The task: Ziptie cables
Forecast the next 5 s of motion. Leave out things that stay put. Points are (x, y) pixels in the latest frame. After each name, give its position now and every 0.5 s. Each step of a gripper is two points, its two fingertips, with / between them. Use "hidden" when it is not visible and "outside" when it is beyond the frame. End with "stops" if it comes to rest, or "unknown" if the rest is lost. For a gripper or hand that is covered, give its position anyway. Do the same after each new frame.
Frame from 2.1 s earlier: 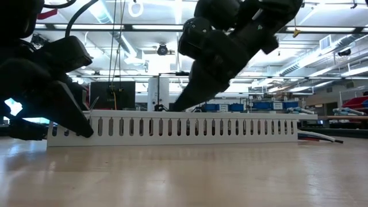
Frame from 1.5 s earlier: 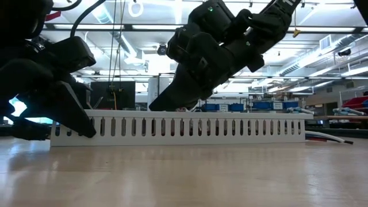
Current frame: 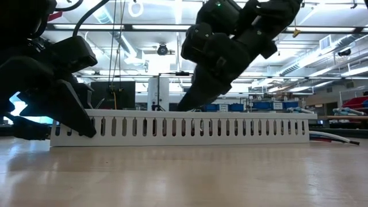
gray slotted cable duct: (179, 131) (183, 131) (179, 131) (176, 131) (175, 131) (178, 131) (182, 131) (183, 130) (184, 130) (186, 130) (187, 130)
multicolored cable bundle: (203, 134) (206, 134) (203, 134) (200, 134) (199, 135) (204, 135) (208, 135) (208, 134) (209, 134) (212, 134) (214, 134)
robot's left gripper: (105, 131)/(94, 134) (106, 131)/(97, 133) (105, 132)/(96, 134) (98, 134)/(85, 134) (79, 120)/(59, 112) (80, 131)/(62, 130) (83, 133)/(71, 134) (84, 132)/(71, 134) (84, 133)/(71, 134) (85, 131)/(73, 133) (94, 125)/(87, 127)
robot's right gripper: (185, 126)/(185, 126) (170, 110)/(170, 110) (183, 133)/(183, 133) (169, 133)/(169, 133) (170, 133)/(170, 133) (169, 133)/(169, 133) (166, 129)/(166, 129) (159, 107)/(159, 107) (170, 115)/(170, 115) (160, 125)/(160, 125) (164, 131)/(164, 131)

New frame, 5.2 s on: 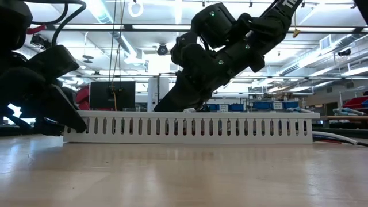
gray slotted cable duct: (188, 130) (193, 131) (195, 131) (197, 131) (197, 131) (194, 131) (186, 130) (183, 130) (183, 130) (179, 130) (175, 130)
long gray duct cover: (198, 115) (202, 115) (205, 114) (206, 114) (206, 114) (202, 115) (190, 115) (186, 115) (186, 115) (182, 115) (178, 115)
multicolored cable bundle: (214, 134) (221, 135) (224, 135) (227, 135) (226, 135) (222, 135) (212, 134) (209, 134) (209, 134) (205, 134) (201, 134)
robot's left gripper: (93, 125)/(87, 127) (94, 125)/(87, 127) (93, 127)/(82, 134) (91, 129)/(79, 137) (90, 130)/(80, 137) (90, 130)/(80, 137) (90, 131)/(79, 137) (90, 130)/(79, 136) (89, 131)/(78, 138) (89, 132)/(77, 138) (87, 134)/(75, 140)
robot's right gripper: (162, 128)/(162, 128) (161, 124)/(161, 124) (163, 125)/(163, 125) (153, 112)/(153, 112) (147, 88)/(147, 88) (161, 122)/(161, 122) (156, 124)/(156, 124) (154, 122)/(154, 122) (148, 92)/(148, 92) (163, 114)/(163, 114) (162, 127)/(162, 127)

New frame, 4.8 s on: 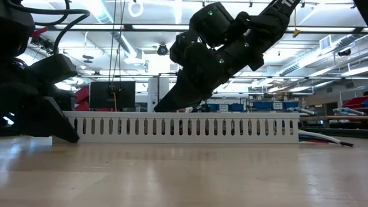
gray slotted cable duct: (175, 130) (174, 130) (174, 130) (174, 130) (177, 127) (181, 130) (184, 130) stops
long gray duct cover: (179, 115) (176, 115) (174, 115) (174, 115) (177, 112) (182, 114) (186, 115) stops
multicolored cable bundle: (201, 134) (200, 134) (199, 134) (199, 134) (200, 132) (205, 133) (209, 133) (209, 133) (209, 133) (209, 133) (206, 132)
robot's left gripper: (87, 133)/(76, 139) (86, 134)/(75, 140) (86, 135)/(75, 140) (86, 135)/(75, 140) (90, 131)/(80, 134) (92, 129)/(75, 133) (94, 96)/(76, 106) (86, 41)/(69, 33) (74, 85)/(47, 75) (82, 124)/(81, 124) (100, 133)/(100, 133)
robot's right gripper: (162, 125)/(162, 125) (158, 123)/(158, 123) (151, 112)/(151, 112) (161, 112)/(161, 112) (157, 96)/(157, 96) (158, 91)/(158, 93) (155, 70)/(157, 78) (200, 35)/(196, 46) (244, 94)/(244, 94) (248, 131)/(248, 131) (237, 132)/(237, 132)

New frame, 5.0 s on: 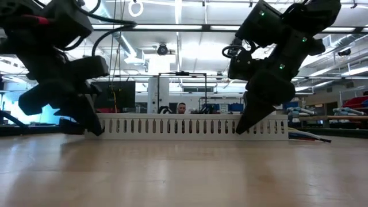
robot's left gripper: (99, 134)/(99, 134) (122, 88)/(122, 88) (116, 59)/(116, 59) (116, 53)/(116, 53) (110, 61)/(110, 61) (105, 51)/(105, 51) (101, 54)/(101, 54) (101, 54)/(101, 54) (100, 53)/(100, 53) (101, 55)/(101, 55) (99, 50)/(99, 50)
robot's right gripper: (237, 133)/(237, 133) (226, 85)/(226, 85) (249, 42)/(249, 42) (255, 43)/(254, 44) (269, 56)/(269, 56) (269, 48)/(269, 49) (271, 47)/(270, 47) (279, 52)/(279, 52) (284, 60)/(284, 60) (286, 76)/(286, 76) (282, 75)/(282, 75)

